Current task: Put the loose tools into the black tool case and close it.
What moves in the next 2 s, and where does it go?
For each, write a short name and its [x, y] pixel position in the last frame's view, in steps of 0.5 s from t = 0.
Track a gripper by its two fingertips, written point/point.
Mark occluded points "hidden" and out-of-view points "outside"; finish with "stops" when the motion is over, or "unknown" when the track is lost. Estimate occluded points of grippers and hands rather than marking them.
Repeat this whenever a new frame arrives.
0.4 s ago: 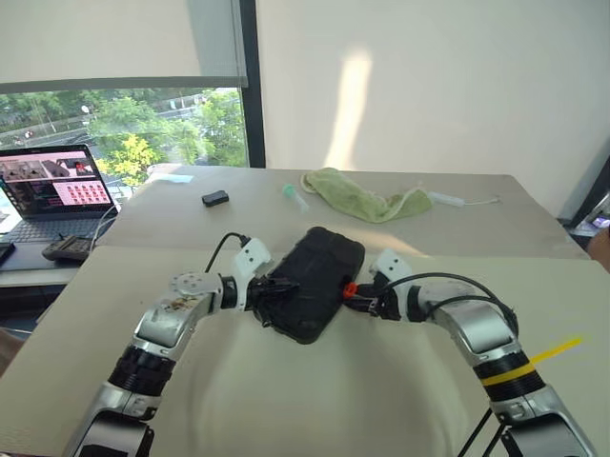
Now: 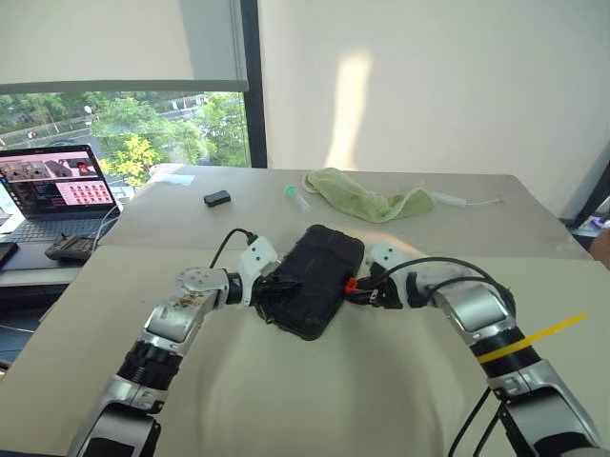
left gripper: [294, 278]/[303, 283] [296, 279]/[306, 284] [296, 278]/[304, 283] [292, 278]/[301, 283] [250, 293]/[269, 312]
right gripper: [352, 284]/[343, 297] [362, 285]/[353, 298] [356, 288]/[351, 292] [347, 296]/[342, 300] [411, 306]/[392, 325]

